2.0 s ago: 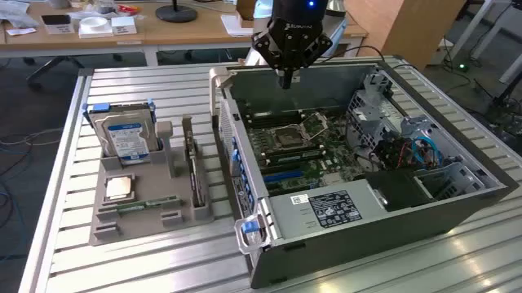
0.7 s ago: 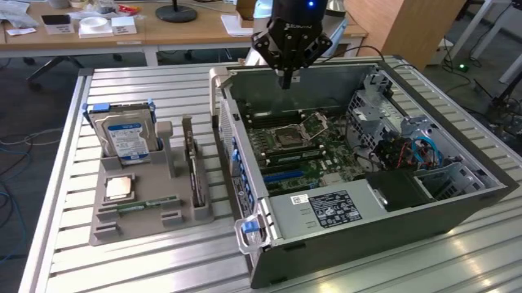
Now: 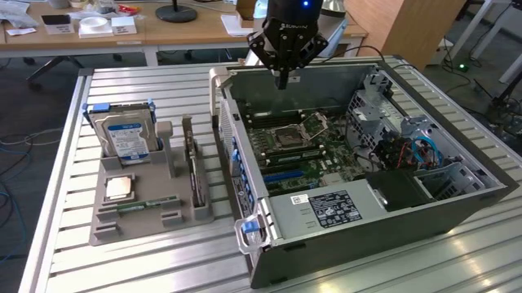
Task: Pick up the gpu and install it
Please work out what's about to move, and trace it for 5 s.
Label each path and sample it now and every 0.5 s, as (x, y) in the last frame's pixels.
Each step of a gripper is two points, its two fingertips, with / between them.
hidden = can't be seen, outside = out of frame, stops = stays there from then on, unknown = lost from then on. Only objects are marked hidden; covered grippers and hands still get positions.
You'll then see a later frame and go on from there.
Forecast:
gripper: (279, 87)/(279, 87) (275, 87)/(274, 87) (269, 88)/(269, 88) (263, 88)/(263, 89) (257, 89)/(257, 89) (252, 89)/(252, 89) (248, 90)/(248, 90) (244, 90)/(244, 90) (240, 91)/(239, 91) (235, 91)/(235, 91) (230, 92)/(229, 92)

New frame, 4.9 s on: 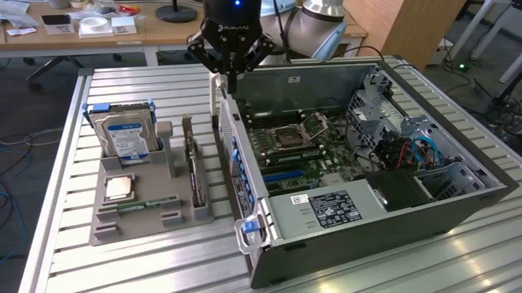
gripper: (230, 92)/(230, 92) (226, 92)/(225, 92) (220, 93)/(220, 93) (215, 93)/(215, 93) (209, 94)/(208, 94) (201, 95)/(201, 95) (195, 96)/(195, 96) (190, 97)/(189, 97) (185, 97)/(185, 97) stops

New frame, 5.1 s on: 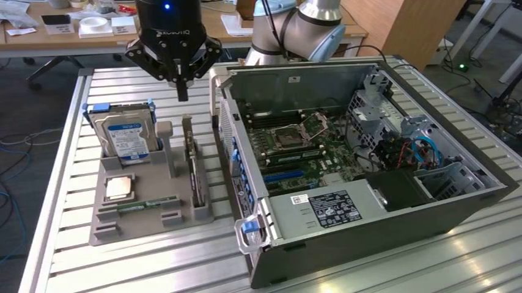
gripper: (184, 99)/(183, 99) (184, 103)/(184, 103) (185, 107)/(184, 107) (185, 111)/(185, 111) (185, 113)/(184, 113) (183, 114)/(183, 114) stops

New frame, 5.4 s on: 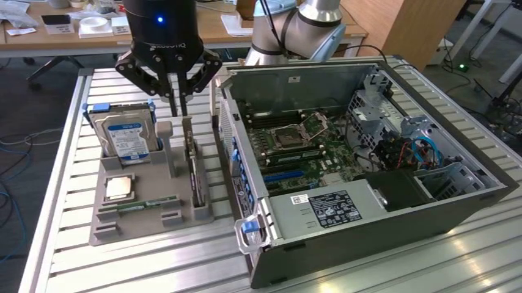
gripper: (180, 114)/(179, 114) (187, 114)/(173, 115) (189, 113)/(171, 115) (189, 113)/(171, 115) (189, 115)/(171, 116) (189, 118)/(172, 119) (189, 118)/(172, 120) (189, 119)/(172, 120) (190, 123)/(173, 124) (190, 127)/(173, 128) (190, 129)/(174, 130)

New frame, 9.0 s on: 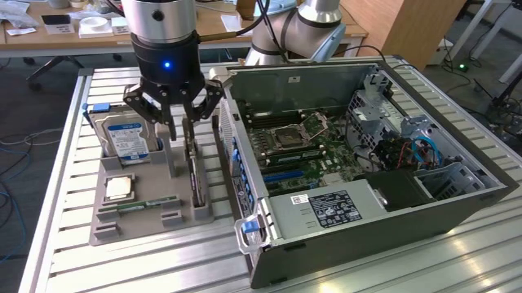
gripper: (191, 136)/(175, 138) (191, 137)/(175, 139) (191, 137)/(175, 139) (191, 137)/(175, 139) (191, 138)/(175, 140) (192, 141)/(176, 143) (192, 143)/(176, 144) (192, 143)/(176, 144) (194, 143)/(174, 145) (195, 147)/(175, 148) (195, 150)/(175, 152)

